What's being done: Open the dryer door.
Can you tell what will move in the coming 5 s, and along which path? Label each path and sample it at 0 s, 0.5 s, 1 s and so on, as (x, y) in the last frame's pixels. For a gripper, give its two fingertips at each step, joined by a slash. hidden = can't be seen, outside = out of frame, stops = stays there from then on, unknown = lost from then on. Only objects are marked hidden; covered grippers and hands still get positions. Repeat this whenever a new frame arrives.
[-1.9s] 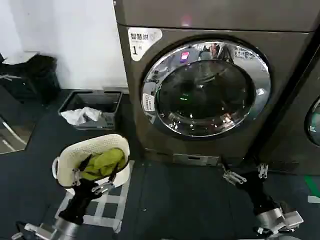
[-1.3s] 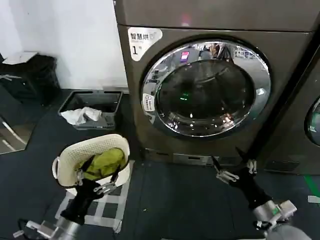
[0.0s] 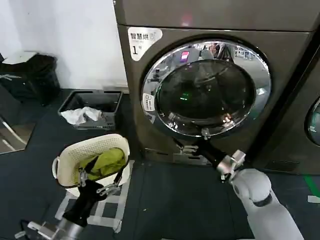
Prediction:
round glass dryer door with chrome rim: (206, 89) (206, 89) (206, 89) (206, 89) (206, 89) (206, 90) (206, 93) (207, 99) (210, 104) (212, 109) (215, 113)
left gripper: (98, 156)/(125, 166) (100, 157)/(126, 166) (101, 157)/(126, 167) (101, 157)/(126, 167) (101, 157)/(126, 167) (100, 156)/(126, 166) (95, 153)/(121, 162) (89, 146)/(114, 155) (86, 136)/(109, 143) (88, 123)/(111, 131) (100, 115)/(120, 126)
right gripper: (173, 137)/(191, 122) (165, 133)/(184, 118) (156, 128)/(173, 113) (150, 123)/(165, 108) (145, 119)/(160, 104) (141, 124)/(158, 107) (144, 141)/(158, 119) (149, 157)/(160, 131) (156, 171)/(164, 143) (163, 182)/(170, 152) (170, 193)/(176, 159)

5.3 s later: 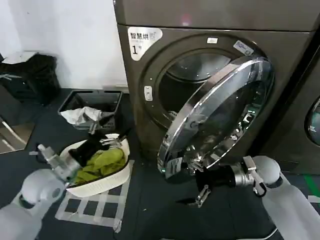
round glass dryer door with chrome rim: (217, 116) (218, 118) (220, 120) (222, 123) (233, 131) (247, 140) (261, 149) (273, 153) (286, 155) (300, 156) (311, 154)
left gripper: (114, 115)/(131, 128) (131, 117)/(149, 133) (148, 120)/(164, 138) (163, 123)/(177, 145) (178, 129)/(193, 153) (194, 137)/(210, 162) (210, 144)/(226, 171) (230, 145)/(248, 174) (250, 146)/(268, 175) (271, 149)/(290, 179) (291, 151)/(309, 181)
right gripper: (175, 202)/(180, 166) (185, 202)/(188, 166) (198, 197)/(200, 164) (217, 185)/(219, 155) outside outside outside outside outside outside outside

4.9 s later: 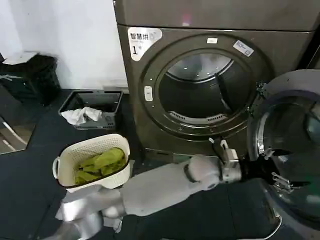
round glass dryer door with chrome rim: (310, 155) (317, 152) stops
left gripper: (293, 152)/(310, 183) (284, 147)/(301, 174) (282, 145)/(299, 172) (283, 140)/(302, 170) (253, 133)/(271, 163) (215, 128)/(231, 157) (180, 130)/(193, 155) (142, 138)/(149, 163) (103, 145)/(107, 169) (78, 148)/(82, 172) (69, 153)/(73, 176)

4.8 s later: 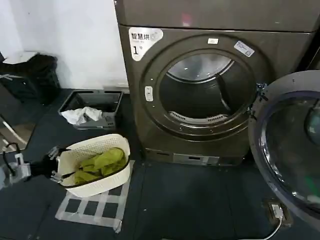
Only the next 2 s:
left gripper: (71, 149)/(75, 173) (66, 157)/(70, 180) (64, 160)/(68, 182) stops

